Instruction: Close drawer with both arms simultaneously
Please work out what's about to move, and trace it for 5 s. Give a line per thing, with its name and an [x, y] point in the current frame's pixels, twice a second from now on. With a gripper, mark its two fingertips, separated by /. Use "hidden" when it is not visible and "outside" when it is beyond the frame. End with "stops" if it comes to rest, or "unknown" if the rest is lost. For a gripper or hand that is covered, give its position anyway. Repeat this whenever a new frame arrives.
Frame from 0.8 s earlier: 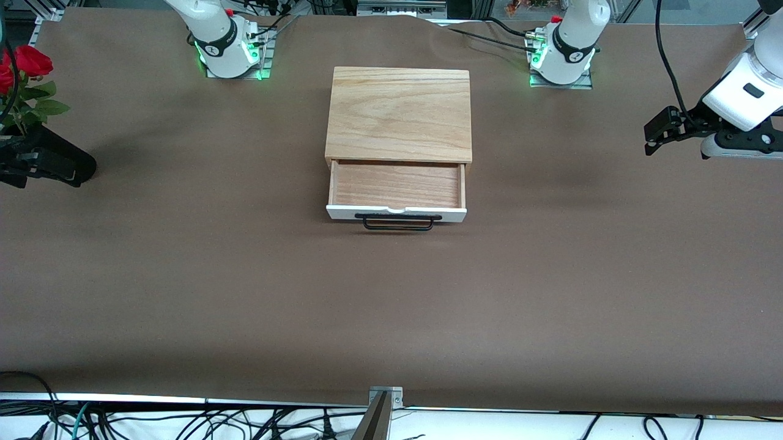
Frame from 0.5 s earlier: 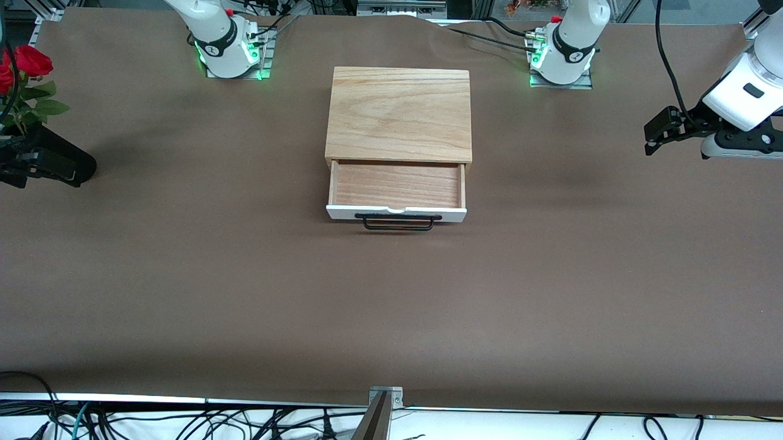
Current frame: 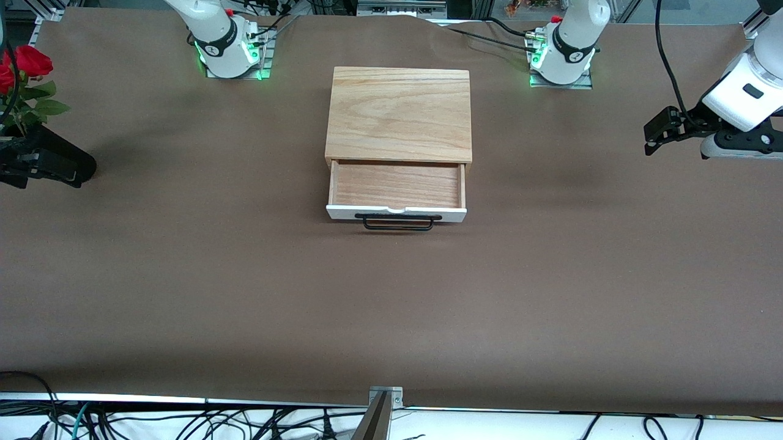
robot's left gripper: [647, 152]/[698, 155] [644, 152]/[694, 155] [644, 152]/[694, 155] [644, 152]/[694, 155] [643, 152]/[693, 155] [600, 164]/[645, 172] [510, 222]/[547, 233] [423, 238]/[455, 248] [411, 218]/[441, 228] [414, 212]/[444, 222] [414, 208]/[444, 218]
robot's right gripper: [28, 185]/[79, 184] [28, 185]/[79, 184] [29, 185]/[79, 184] [29, 185]/[79, 184] [29, 185]/[79, 185] [98, 211]/[139, 206] [219, 249]/[254, 240] [285, 251]/[318, 240] [322, 239]/[353, 225] [340, 229]/[370, 215] [339, 220]/[369, 206]

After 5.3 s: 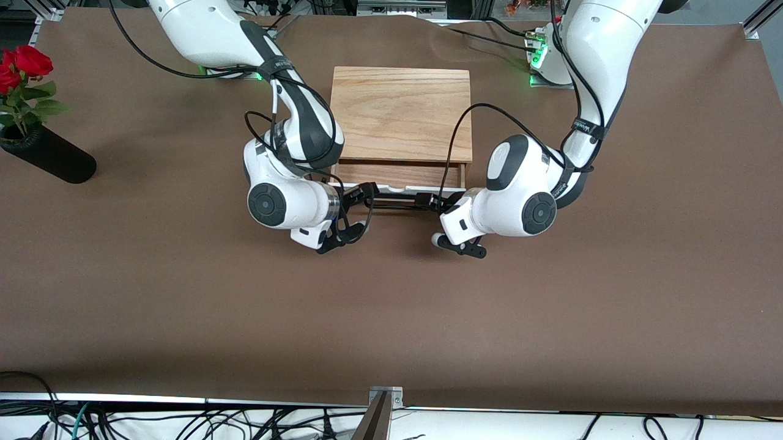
white-front wooden drawer with black handle: [398, 180] [398, 170] [398, 164] stops
robot's left gripper: [415, 202]/[445, 212] [419, 183]/[448, 193] [421, 173]/[449, 183] [428, 172]/[456, 180] [427, 170]/[453, 177] [457, 190]/[484, 197] [566, 225]/[601, 230] [632, 195]/[683, 200] [629, 167]/[677, 170] [635, 163]/[682, 166] [635, 159]/[683, 162]
robot's right gripper: [342, 211]/[371, 196] [347, 200]/[376, 183] [344, 189]/[372, 173] [343, 184]/[370, 167] [342, 184]/[370, 167] [328, 206]/[358, 188] [221, 243]/[257, 231] [106, 237]/[150, 232] [36, 200]/[91, 195] [50, 181]/[102, 176] [59, 184]/[110, 178]

